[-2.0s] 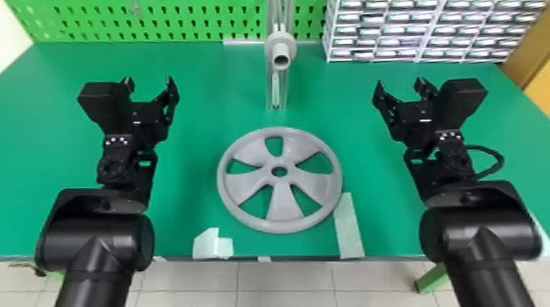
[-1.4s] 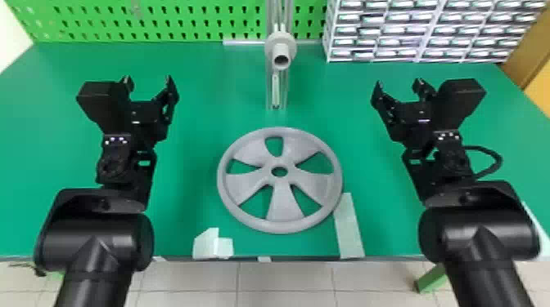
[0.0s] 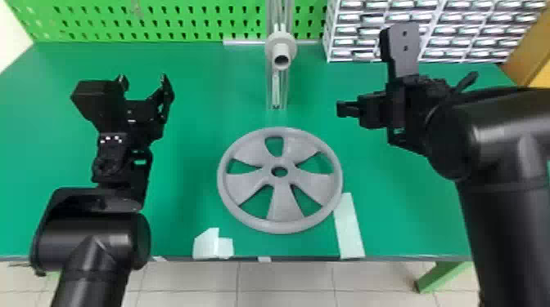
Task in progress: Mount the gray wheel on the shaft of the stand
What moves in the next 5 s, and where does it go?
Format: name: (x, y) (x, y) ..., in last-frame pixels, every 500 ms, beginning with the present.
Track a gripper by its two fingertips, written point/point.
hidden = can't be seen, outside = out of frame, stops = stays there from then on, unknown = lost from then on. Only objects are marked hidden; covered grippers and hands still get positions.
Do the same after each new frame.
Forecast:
robot's right gripper: (342, 104)/(374, 97) (328, 128)/(359, 121) (314, 143)/(344, 134) (313, 151)/(343, 141) (318, 156)/(347, 146) (320, 159)/(348, 150) (324, 161)/(352, 153) (328, 162)/(356, 155) stops

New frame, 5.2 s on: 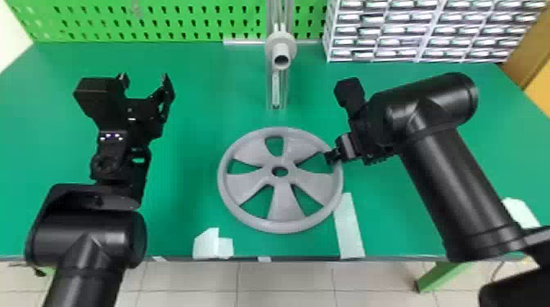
gray spoked wheel: (280, 178) (285, 175) (290, 170) (295, 175) (295, 169) (291, 155) (284, 147) (279, 147) (278, 140) (279, 127) (281, 115)
robot's left gripper: (126, 71)/(164, 72) (126, 71)/(164, 72) (126, 70)/(163, 72) (126, 70)/(163, 71) (126, 70)/(163, 71) (123, 71)/(161, 71) (123, 72)/(161, 73) (118, 72)/(156, 73) (117, 72)/(156, 72) (123, 75)/(161, 76) (134, 84)/(173, 85)
robot's right gripper: (332, 158)/(356, 151) (337, 158)/(352, 154) (340, 162)/(352, 159) (346, 163)/(350, 161) (345, 154)/(349, 153) (344, 136)/(348, 135) (338, 126)/(343, 125) (337, 125)/(342, 124) (339, 117)/(344, 115) (342, 100)/(347, 99) (345, 88)/(351, 87)

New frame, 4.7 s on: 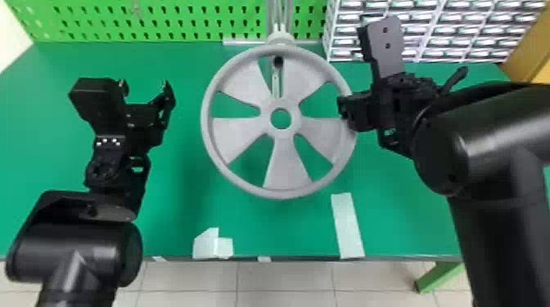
gray spoked wheel: (279, 121) (282, 111) (283, 105) (283, 96) (278, 95) (276, 94) (278, 91) (278, 91) (281, 89) (284, 86) (285, 84)
robot's left gripper: (127, 79)/(165, 80) (136, 86)/(176, 87) (144, 78)/(186, 80) (169, 79)/(210, 80) (188, 79)/(226, 82) (197, 80)/(233, 83) (188, 74)/(223, 77) (191, 72)/(225, 75) (196, 72)/(230, 75) stops
robot's right gripper: (343, 96)/(348, 95) (347, 86)/(352, 84) (348, 78)/(353, 77) (348, 70)/(353, 68) (342, 68)/(348, 66) (341, 65)/(347, 63) (345, 62)/(351, 60) (344, 61)/(349, 59) (348, 56)/(354, 54) (352, 54)/(358, 51) (357, 50)/(363, 48)

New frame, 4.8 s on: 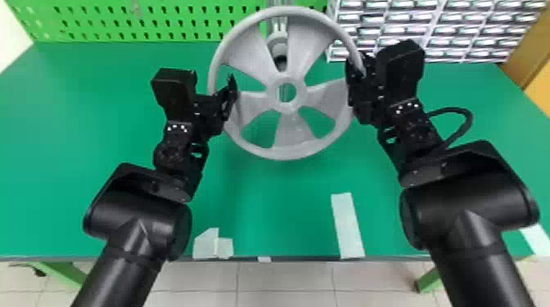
gray spoked wheel: (285, 85) (286, 83) (286, 82) (285, 78) (284, 74) (283, 69) (284, 64) (286, 57) (284, 56) (281, 55) (281, 52)
robot's left gripper: (198, 71)/(231, 74) (204, 70)/(230, 73) (210, 69)/(226, 70) (210, 64)/(225, 66) (207, 51)/(224, 53) (205, 46)/(222, 48) (206, 41)/(223, 44) (204, 34)/(221, 37) (199, 31)/(218, 34) (197, 30)/(216, 33) (195, 26)/(214, 28)
robot's right gripper: (355, 52)/(361, 49) (357, 49)/(363, 47) (356, 47)/(362, 45) (357, 43)/(363, 41) (355, 39)/(361, 37) (353, 38)/(360, 36) (357, 30)/(363, 28) (358, 27)/(364, 24) (354, 29)/(360, 27) (349, 29)/(355, 27) (352, 25)/(357, 23)

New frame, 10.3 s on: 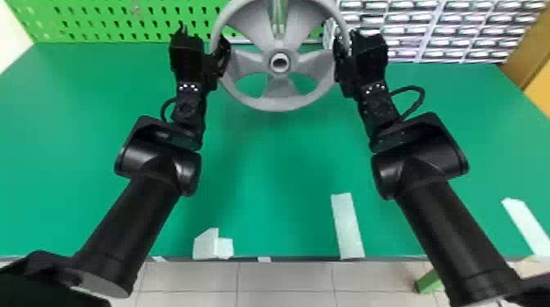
robot's left gripper: (182, 22)/(214, 27) (183, 24)/(218, 29) (189, 26)/(225, 31) (193, 28)/(232, 34) (190, 31)/(234, 38) (188, 31)/(233, 38) (186, 30)/(232, 38) (176, 34)/(223, 40) (166, 39)/(216, 44) (163, 40)/(215, 45) (160, 49)/(213, 53)
robot's right gripper: (348, 30)/(359, 26) (348, 31)/(362, 26) (345, 33)/(363, 27) (340, 35)/(364, 27) (334, 42)/(372, 30) (334, 43)/(372, 30) (334, 43)/(372, 30) (335, 42)/(375, 30) (342, 44)/(383, 33) (350, 45)/(392, 36) (357, 50)/(400, 42)

